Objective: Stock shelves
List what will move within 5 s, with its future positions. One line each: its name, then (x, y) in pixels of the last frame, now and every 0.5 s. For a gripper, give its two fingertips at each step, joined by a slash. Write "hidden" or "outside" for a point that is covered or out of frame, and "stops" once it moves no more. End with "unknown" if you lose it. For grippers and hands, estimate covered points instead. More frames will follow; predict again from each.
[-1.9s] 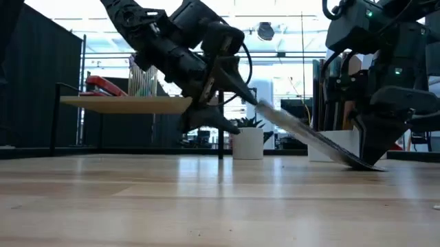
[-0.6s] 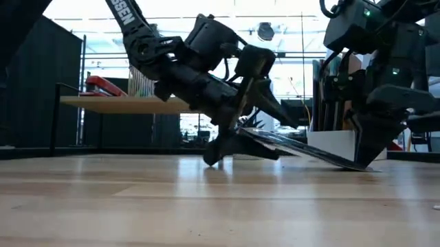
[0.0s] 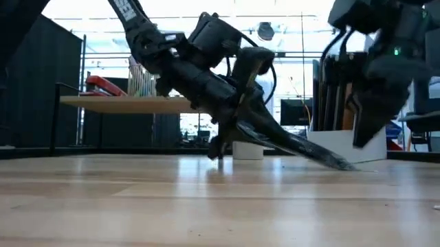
clear plastic stationery packet: (301, 146) (261, 83) (195, 9) (169, 4) (149, 0) (153, 0) hidden (203, 5) (214, 5) (217, 6) (217, 7)
white magazine holder with books: (348, 110) (348, 110) (348, 110) (344, 109) (341, 107) stops
left gripper: (290, 140)/(286, 147) (247, 75)/(244, 81) (189, 3)/(186, 8) outside outside outside outside outside outside outside outside
right gripper: (355, 147)/(362, 148) (335, 84)/(342, 86) (329, 82)/(334, 85) (310, 84)/(316, 87) (293, 82)/(299, 84) (280, 55)/(285, 57) (265, 23)/(269, 26) (241, 6)/(246, 8) (222, 8)/(234, 16) (222, 13)/(231, 19) (225, 16)/(230, 19)

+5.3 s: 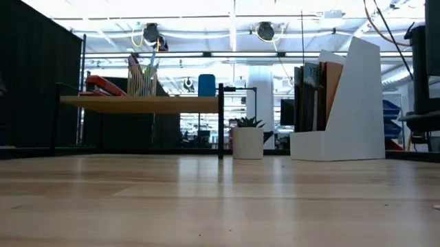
clear plastic stationery packet: hidden hidden hidden hidden hidden (172, 1) (165, 16) (156, 35) (153, 45) stops

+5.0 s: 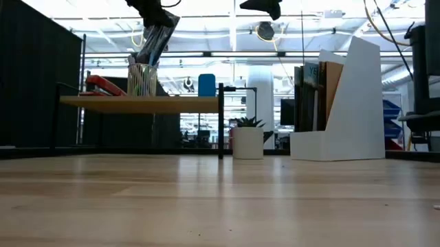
clear plastic stationery packet: (155, 43) (157, 49) (158, 55) (158, 60) (154, 63) (152, 65) (150, 68) (149, 71) stops
left gripper: (174, 26)/(170, 28) (175, 33)/(171, 35) (176, 40)/(172, 42) (176, 46)/(171, 48) (173, 50)/(168, 52) (171, 54)/(166, 56) (169, 60)/(162, 61) (166, 66)/(158, 65) (164, 63)/(159, 60) (166, 54)/(162, 56) (166, 54)/(162, 56)

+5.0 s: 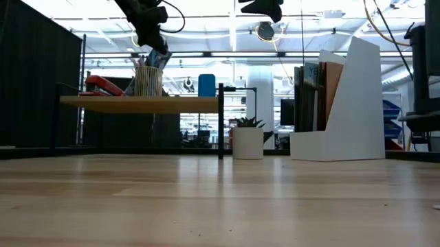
clear plastic stationery packet: (148, 73) (155, 61) (159, 63) (160, 68) stops
gold wire pen holder: (148, 82) (148, 82) (152, 82) (154, 83) stops
left gripper: (166, 54)/(162, 56) (167, 40)/(163, 42) (171, 42)/(167, 44) (171, 48)/(167, 50) (171, 53)/(167, 55) (171, 55)/(166, 57) (167, 44)/(161, 46) (156, 16)/(150, 17) (158, 0)/(147, 2) (178, 0)/(158, 8) (191, 0)/(166, 12)
right gripper: (238, 1)/(241, 10) (238, 1)/(241, 10) (238, 1)/(241, 10) (238, 1)/(241, 10) (238, 1)/(241, 9) (238, 1)/(241, 9) (238, 1)/(241, 9) (238, 1)/(241, 9) (246, 1)/(254, 16) (267, 1)/(286, 34) (303, 15)/(334, 59)

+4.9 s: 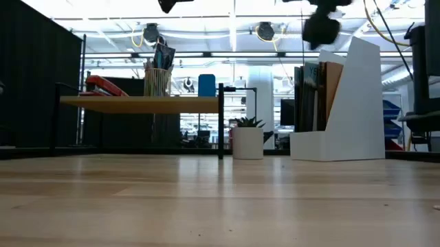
blue patterned ceramic pot: hidden hidden hidden hidden hidden hidden hidden (407, 145) (301, 121) (236, 132) (224, 146)
left gripper: (194, 0)/(167, 12) (180, 0)/(164, 12) (192, 1)/(162, 13) (192, 1)/(162, 13) (191, 3)/(161, 14) (191, 5)/(160, 15) (190, 6)/(159, 16) (190, 6)/(159, 16) (188, 8)/(157, 17) stops
right gripper: (283, 1)/(311, 48) (382, 70)/(426, 103) (395, 70)/(425, 106) (417, 104)/(439, 106) (429, 127)/(439, 132) (437, 144)/(439, 150) (437, 153)/(439, 158) (396, 142)/(429, 149) (282, 118)/(314, 117) (220, 130)/(247, 125) (208, 144)/(236, 140)

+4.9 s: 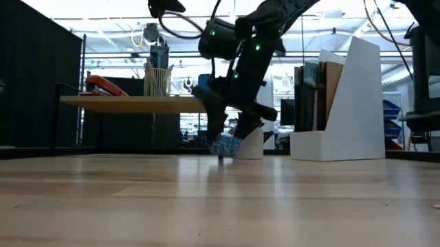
blue patterned ceramic pot: (225, 145) (223, 148) (219, 150) stops
right gripper: (209, 143)/(236, 139) (206, 145)/(235, 142) (201, 145)/(232, 142) (206, 123)/(234, 128) (235, 41)/(252, 67) (363, 26)/(384, 58) (406, 29)/(439, 45) outside outside outside outside

